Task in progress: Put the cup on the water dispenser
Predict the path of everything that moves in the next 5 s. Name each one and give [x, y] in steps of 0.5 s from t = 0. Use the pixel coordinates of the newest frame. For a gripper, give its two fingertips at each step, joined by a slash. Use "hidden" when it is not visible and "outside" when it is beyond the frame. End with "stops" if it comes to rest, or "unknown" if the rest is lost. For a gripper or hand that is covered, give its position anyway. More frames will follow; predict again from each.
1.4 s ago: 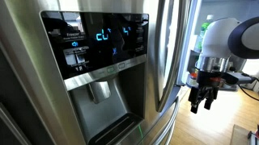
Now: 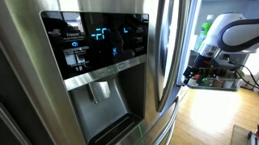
gripper: [197, 83]/[185, 84] [188, 79]/[177, 79] [188, 78]/[177, 78] [185, 75]/[175, 76] [180, 76]/[170, 78] [175, 76]/[165, 77] [167, 76]/[157, 75] [163, 78]/[153, 76] [159, 82]/[152, 81] [155, 82]/[154, 82] [161, 84]/[161, 84]

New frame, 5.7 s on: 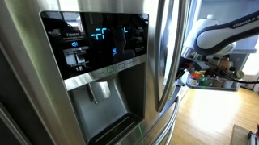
patterned paper cup: [169, 91] [170, 91] [170, 92] [174, 96] [182, 105] [180, 109] [177, 111] [178, 114] [173, 125] [166, 131] [160, 132]
gripper: [171, 85]/[171, 85] [172, 83]/[172, 83] [172, 83]/[172, 83] [176, 88]/[176, 89] [186, 98]/[186, 98] [181, 100]/[181, 101] [180, 102]/[180, 102] [181, 103]/[180, 103] [180, 115]/[180, 116] [169, 120]/[168, 120] [167, 120]/[166, 121]

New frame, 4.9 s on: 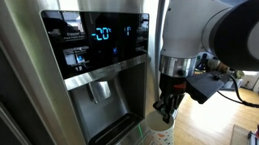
patterned paper cup: [161, 132] [160, 132] [158, 133] [146, 133] [142, 130] [137, 126] [132, 122] [124, 121] [117, 120] stops
gripper: [167, 120]/[166, 121] [167, 120]/[166, 120] [164, 120]/[164, 120] [152, 123]/[151, 124] [148, 121]/[147, 121] [142, 116]/[141, 117] [137, 115]/[137, 115] [129, 114]/[128, 115] [127, 112]/[124, 115] [132, 109]/[118, 118] [132, 106]/[114, 119]

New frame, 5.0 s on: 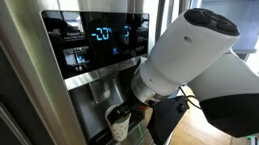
gripper: [132, 106]/[114, 119] [132, 104]/[114, 116] [134, 101]/[115, 114] [143, 96]/[125, 109] [159, 97]/[143, 112] [164, 95]/[148, 108] [165, 94]/[149, 107] [179, 87]/[169, 101] [196, 77]/[194, 93] [208, 64]/[213, 79] [209, 65]/[216, 80]

